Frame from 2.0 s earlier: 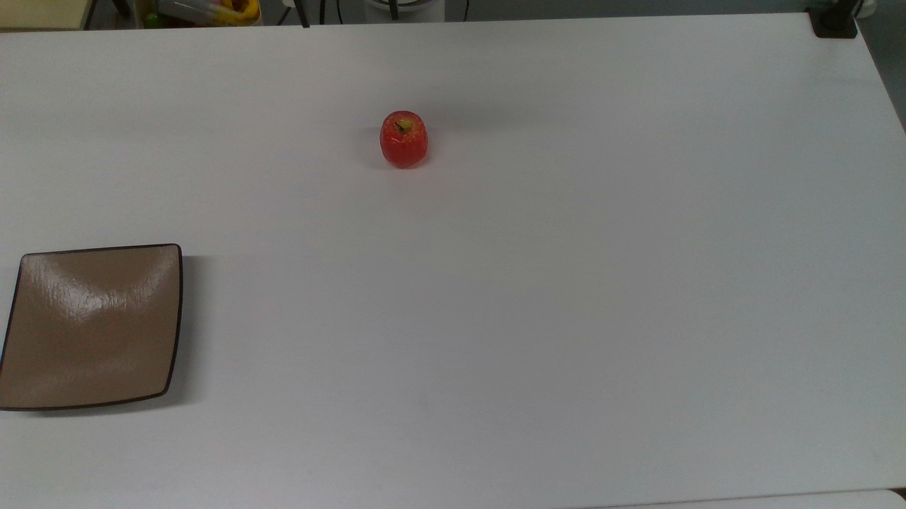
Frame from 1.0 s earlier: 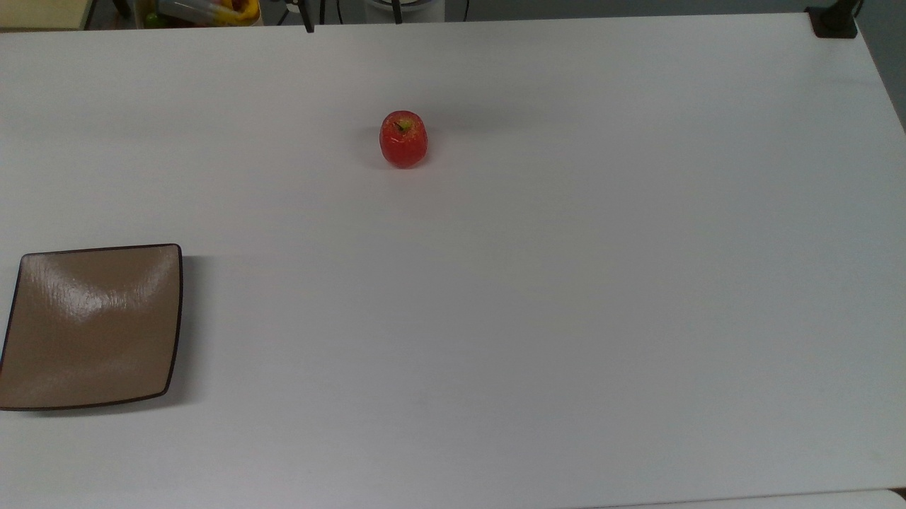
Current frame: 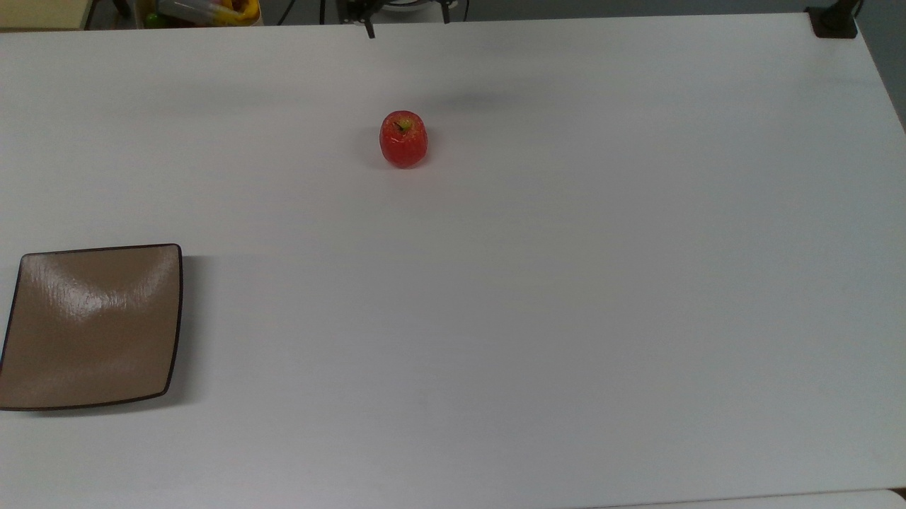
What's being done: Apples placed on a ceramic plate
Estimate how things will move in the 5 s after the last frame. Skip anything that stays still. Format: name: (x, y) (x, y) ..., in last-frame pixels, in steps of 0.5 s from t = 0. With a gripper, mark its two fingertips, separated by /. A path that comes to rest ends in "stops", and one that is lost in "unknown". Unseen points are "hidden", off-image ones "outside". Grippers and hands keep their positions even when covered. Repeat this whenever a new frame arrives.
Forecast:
red apple: (403, 140) (403, 140) (403, 140) (403, 140) (403, 140) (403, 140) (403, 141) (396, 129) (379, 91) (346, 67) (282, 83)
robot gripper: (372, 37)/(447, 23) (390, 70)/(459, 57) (379, 104)/(444, 97) (378, 126)/(440, 120) (374, 138)/(435, 131) (372, 143)/(431, 135) (376, 144)/(429, 136) (369, 132)/(423, 127) (348, 93)/(411, 93) (312, 64)/(382, 71) (246, 75)/(320, 89)

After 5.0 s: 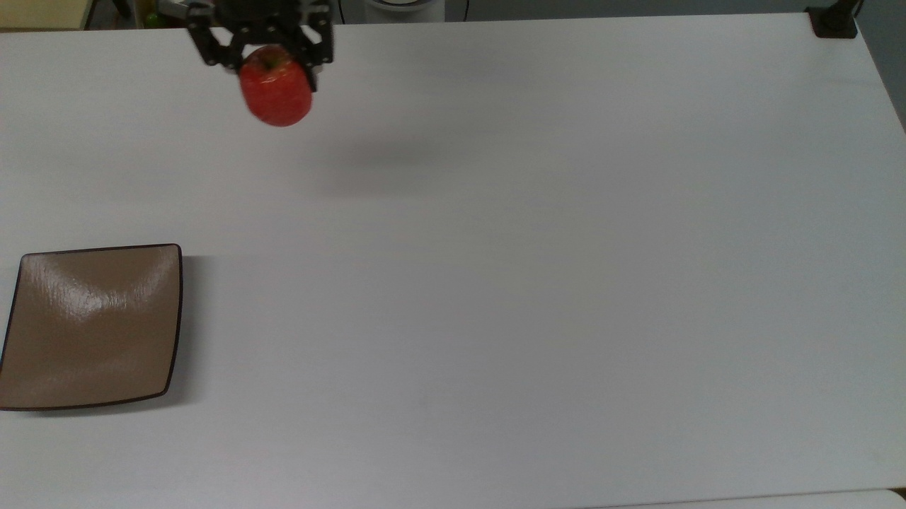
red apple: (276, 85) (150, 173) (78, 244) (81, 300) (91, 307) (93, 335) (99, 330) (94, 330) stops
robot gripper: (241, 76)/(314, 91) (114, 162)/(189, 180) (46, 235)/(116, 253) (52, 289)/(116, 308) (63, 296)/(126, 315) (61, 300)/(137, 314) (63, 239)/(147, 250) (91, 112)/(180, 125) outside outside outside

